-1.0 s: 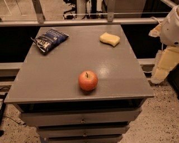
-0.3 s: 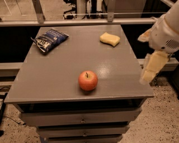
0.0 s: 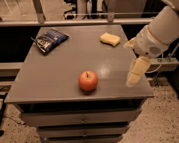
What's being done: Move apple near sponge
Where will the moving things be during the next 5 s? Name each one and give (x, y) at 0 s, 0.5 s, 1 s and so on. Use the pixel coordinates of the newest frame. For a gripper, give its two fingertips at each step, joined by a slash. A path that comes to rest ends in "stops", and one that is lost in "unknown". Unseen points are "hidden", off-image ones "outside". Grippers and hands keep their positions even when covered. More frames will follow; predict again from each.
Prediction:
red apple: (88, 81) (88, 81) (88, 81) (88, 81) (88, 81) (88, 81) (88, 77) (90, 72) (94, 66) (102, 55) (119, 40)
white robot gripper with yellow fingers: (124, 46)/(129, 85) (113, 54)/(120, 90) (105, 58)/(113, 93) (98, 60)/(107, 96) (92, 62)/(102, 98) (88, 68)/(94, 93) (87, 68)/(90, 87) (90, 63)/(93, 82) (93, 57)/(96, 75) (103, 47)/(103, 64) (120, 33)/(118, 49)

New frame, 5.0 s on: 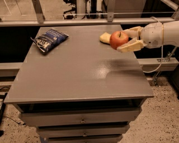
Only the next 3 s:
red apple: (119, 40) (123, 35) (123, 35) (124, 37) (125, 40) (124, 41) (124, 42)
white robot gripper with yellow fingers: (120, 33)/(118, 49) (124, 29)/(120, 43) (125, 30)/(120, 42) (125, 32)/(121, 44) (126, 35)/(122, 46) (128, 36)/(122, 48) (134, 34)/(122, 54)

